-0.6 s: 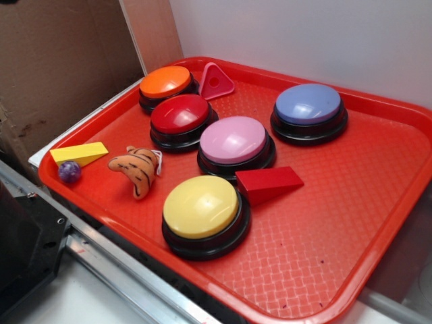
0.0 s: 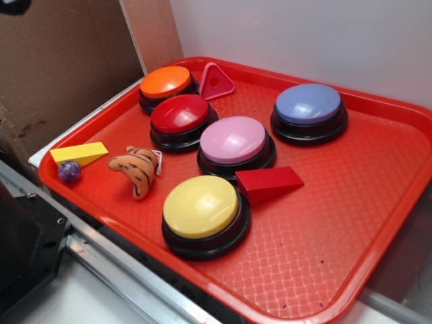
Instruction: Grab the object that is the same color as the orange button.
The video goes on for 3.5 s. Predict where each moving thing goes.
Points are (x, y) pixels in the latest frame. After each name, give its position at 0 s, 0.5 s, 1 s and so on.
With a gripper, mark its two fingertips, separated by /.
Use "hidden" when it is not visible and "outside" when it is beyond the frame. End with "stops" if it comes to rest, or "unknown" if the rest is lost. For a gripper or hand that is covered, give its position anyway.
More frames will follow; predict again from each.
orange striped plush toy: (137, 169) (137, 169) (137, 169) (137, 169) (134, 172) (128, 166) (113, 121) (86, 42)
robot's right gripper: outside/(18, 9) (25, 45)/(74, 41) (97, 101)/(150, 91) (117, 153)/(169, 149) (115, 177)/(166, 178) (124, 181)/(163, 181) (114, 134)/(146, 133) (93, 40)/(121, 38)

